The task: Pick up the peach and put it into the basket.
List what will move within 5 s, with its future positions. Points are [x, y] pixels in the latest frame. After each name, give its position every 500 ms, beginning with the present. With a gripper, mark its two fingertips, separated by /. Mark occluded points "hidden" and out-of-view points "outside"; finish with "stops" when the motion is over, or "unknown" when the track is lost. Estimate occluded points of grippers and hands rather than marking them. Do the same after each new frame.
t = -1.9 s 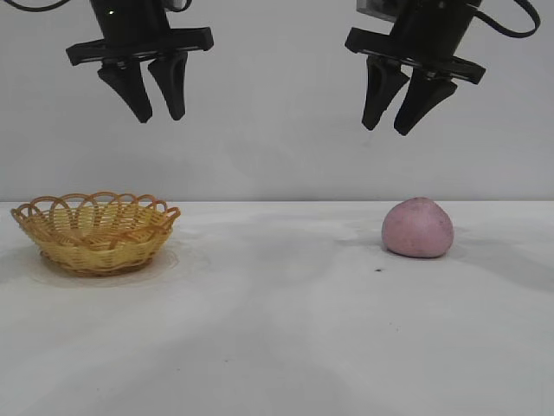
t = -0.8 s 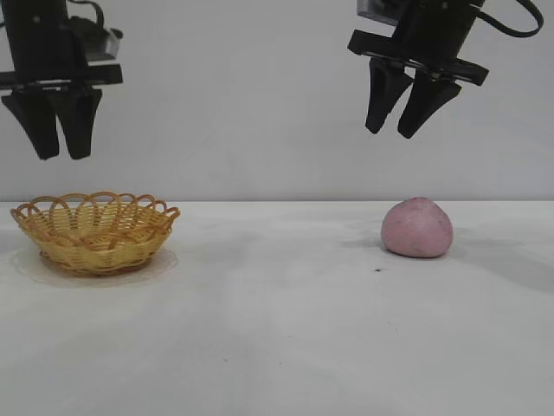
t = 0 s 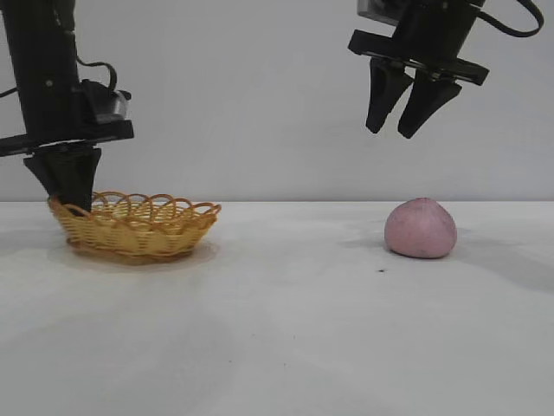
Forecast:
yellow wicker basket: [133, 225] [229, 191] [276, 213] [267, 229] [259, 244] stops
robot's left gripper: [81, 224]/[84, 224] [182, 150]/[182, 150] [196, 223]/[196, 223] [181, 240]/[188, 235] [141, 263]/[191, 239] [49, 177]/[102, 165] outside outside stops
robot's right gripper: [373, 139]/[392, 143] [398, 140]/[417, 144] [395, 140]/[415, 145] [395, 140]/[415, 145] [394, 139]/[414, 145] [394, 139]/[414, 145] [393, 139]/[413, 144] [384, 135]/[404, 142] [382, 135]/[402, 141] [385, 137]/[405, 144] [407, 202]/[428, 209]

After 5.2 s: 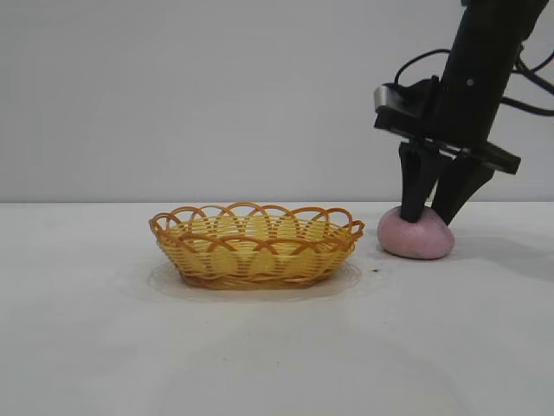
pink peach: [415, 232] [336, 175] [212, 188] [234, 230] stops
robot's right gripper: [408, 228]/[430, 234] [327, 113]/[327, 113] [214, 183]/[214, 183] [233, 227]/[251, 229] [293, 105]/[329, 120] [504, 155]/[527, 159] outside outside stops

